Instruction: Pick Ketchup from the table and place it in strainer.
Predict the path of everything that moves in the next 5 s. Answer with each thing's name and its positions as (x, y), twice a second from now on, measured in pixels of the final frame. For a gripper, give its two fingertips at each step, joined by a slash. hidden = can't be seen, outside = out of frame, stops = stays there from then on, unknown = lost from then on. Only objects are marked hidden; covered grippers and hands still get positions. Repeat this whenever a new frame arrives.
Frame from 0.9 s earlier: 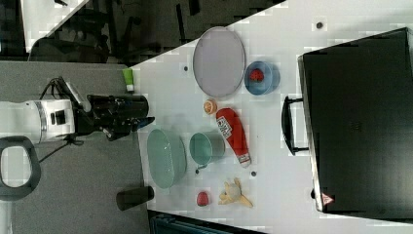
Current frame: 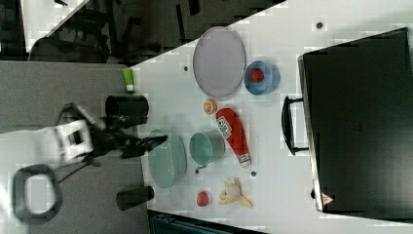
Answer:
red ketchup bottle: (234, 135) (234, 135) (234, 135) (234, 135) (224, 133) (214, 131) (193, 133) (165, 138) (150, 147) (144, 153) (156, 155)
black robot gripper: (167, 138)/(147, 120) (201, 134)/(187, 125) (228, 132)/(220, 129) (238, 131)/(231, 129) (231, 131)/(223, 129) (223, 132)/(215, 130) (203, 134)/(193, 133) (175, 139)/(164, 138) (159, 149)/(149, 149) (152, 157)/(144, 157) (161, 160)/(152, 159)

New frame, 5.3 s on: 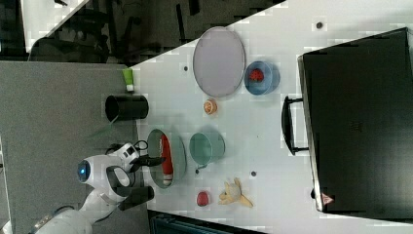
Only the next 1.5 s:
black robot gripper: (165, 160)/(154, 158) (159, 146)/(144, 141) (160, 144)/(142, 129) (161, 145)/(144, 124)

